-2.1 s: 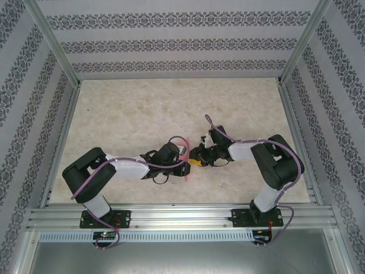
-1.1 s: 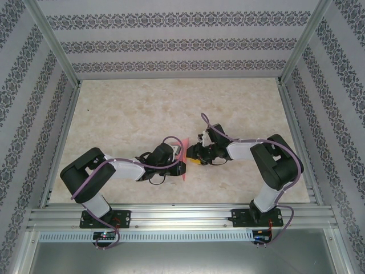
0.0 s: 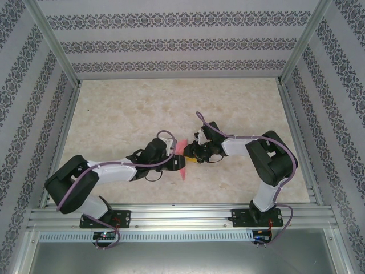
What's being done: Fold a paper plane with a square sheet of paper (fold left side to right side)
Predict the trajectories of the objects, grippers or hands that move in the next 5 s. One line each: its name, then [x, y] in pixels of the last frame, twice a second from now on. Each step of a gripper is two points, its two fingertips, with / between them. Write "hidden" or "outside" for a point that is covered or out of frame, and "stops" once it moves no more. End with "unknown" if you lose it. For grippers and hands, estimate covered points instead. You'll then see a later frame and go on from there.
robot's left gripper: [179, 162]/[185, 162] [168, 155]/[173, 153] [176, 151]/[181, 150] [179, 151]/[180, 151] [178, 152]/[179, 152] stops
robot's right gripper: [182, 157]/[187, 160] [182, 157]/[187, 160] [182, 157]/[187, 160] [182, 157]/[187, 160] [182, 157]/[187, 160] [182, 157]/[187, 160] [180, 162]/[183, 164] [176, 169]/[179, 171] stops

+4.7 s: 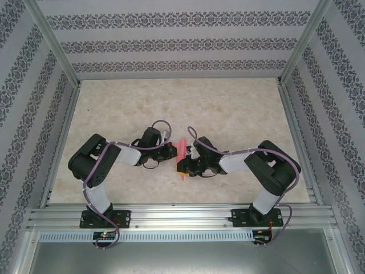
robot's left gripper: [177, 153]/[177, 153] [177, 153]/[177, 153] [173, 151]/[174, 150] [169, 139]/[170, 139] [179, 150]/[180, 149] [182, 154]/[182, 154] stops

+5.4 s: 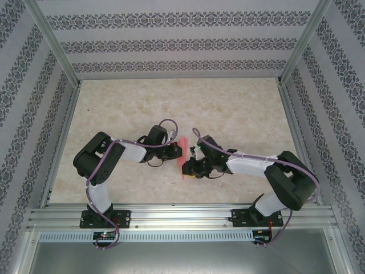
robot's left gripper: [182, 154]/[182, 154] [182, 154]/[182, 154] [182, 154]/[182, 154] [178, 153]/[181, 152] [186, 159]/[189, 158] [182, 168]/[184, 168] stops
robot's right gripper: [182, 174]/[185, 175] [184, 139]/[187, 141] [180, 143]/[183, 144] [180, 144]/[183, 146] [180, 144]/[183, 146] [180, 144]/[183, 146] [181, 138]/[184, 140] [179, 152]/[180, 153] stops

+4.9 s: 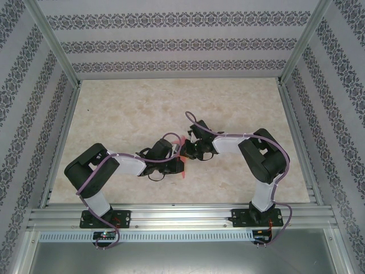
robot's right gripper: [181, 155]/[182, 155] [182, 151]/[184, 152] [184, 146]/[185, 146] [183, 143]/[184, 144] [184, 138]/[185, 139] [184, 129]/[186, 129] [192, 126]/[193, 127] [186, 146]/[187, 146] [185, 147]/[186, 147] [184, 145]/[186, 145] [183, 142]/[184, 142]

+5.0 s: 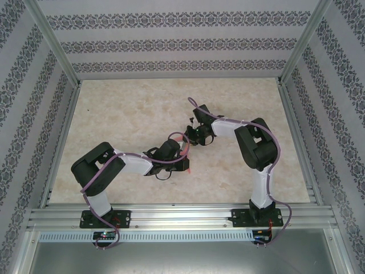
robot's left gripper: [188, 166]/[188, 166] [188, 165]/[188, 165] [188, 165]/[188, 165] [188, 165]/[188, 165] [182, 168]/[185, 168] [176, 149]/[182, 148] [184, 144]/[188, 143] [185, 150]/[189, 150] [182, 152]/[185, 152] stops
robot's right gripper: [183, 142]/[184, 142] [182, 138]/[183, 139] [182, 137]/[183, 137] [184, 131]/[185, 132] [200, 125]/[203, 126] [203, 150]/[208, 151] [199, 163]/[203, 164] [190, 165]/[193, 166] [181, 170]/[183, 171] [180, 173]/[182, 174] [179, 175]/[181, 176]

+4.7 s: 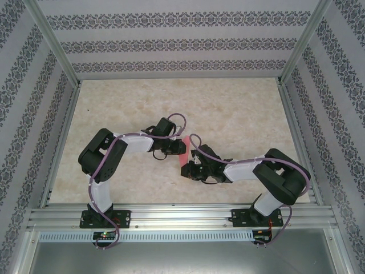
pink folded paper: [184, 152] [184, 152] [184, 152] [184, 152] [186, 152] [189, 149] [184, 146] [190, 151] stops
robot's left gripper: [182, 152]/[185, 151] [182, 152]/[185, 152] [184, 143]/[190, 143] [150, 132]/[159, 129] [142, 142]/[152, 138] [141, 142]/[151, 138] [141, 142]/[151, 138] [139, 144]/[151, 139] [130, 149]/[146, 142] [130, 154]/[146, 147] [130, 154]/[146, 147]
robot's right gripper: [180, 174]/[182, 175] [179, 176]/[181, 177] [192, 169]/[197, 170] [182, 160]/[194, 158] [187, 158]/[191, 158] [196, 150]/[197, 150] [190, 152]/[190, 152] [200, 146]/[208, 147] [187, 161]/[200, 158] [187, 163]/[197, 160] [187, 164]/[196, 161]

